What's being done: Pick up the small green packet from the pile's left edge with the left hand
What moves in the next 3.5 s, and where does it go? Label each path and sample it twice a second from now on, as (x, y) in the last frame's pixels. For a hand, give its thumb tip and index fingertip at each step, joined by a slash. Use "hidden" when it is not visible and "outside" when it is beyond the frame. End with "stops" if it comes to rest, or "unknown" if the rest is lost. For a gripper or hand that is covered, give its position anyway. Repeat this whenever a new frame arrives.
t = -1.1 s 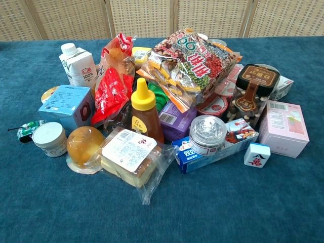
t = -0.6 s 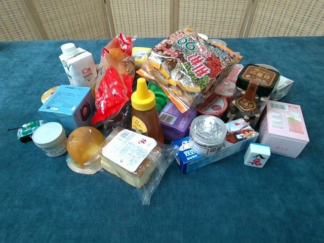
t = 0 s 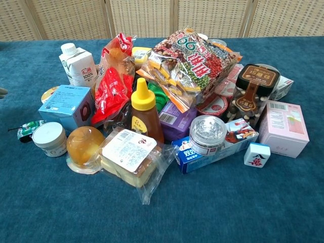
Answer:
small green packet: (30, 131) (30, 131) (30, 131) (29, 131) (28, 130) (26, 125) (19, 94) (6, 45)
left robot hand: (0, 148)/(6, 92) (19, 147)/(35, 94) (32, 147)/(42, 107) (36, 146)/(38, 120) (33, 144)/(31, 120) (30, 136)/(23, 115) (24, 106)/(16, 83) (12, 58)/(1, 29)

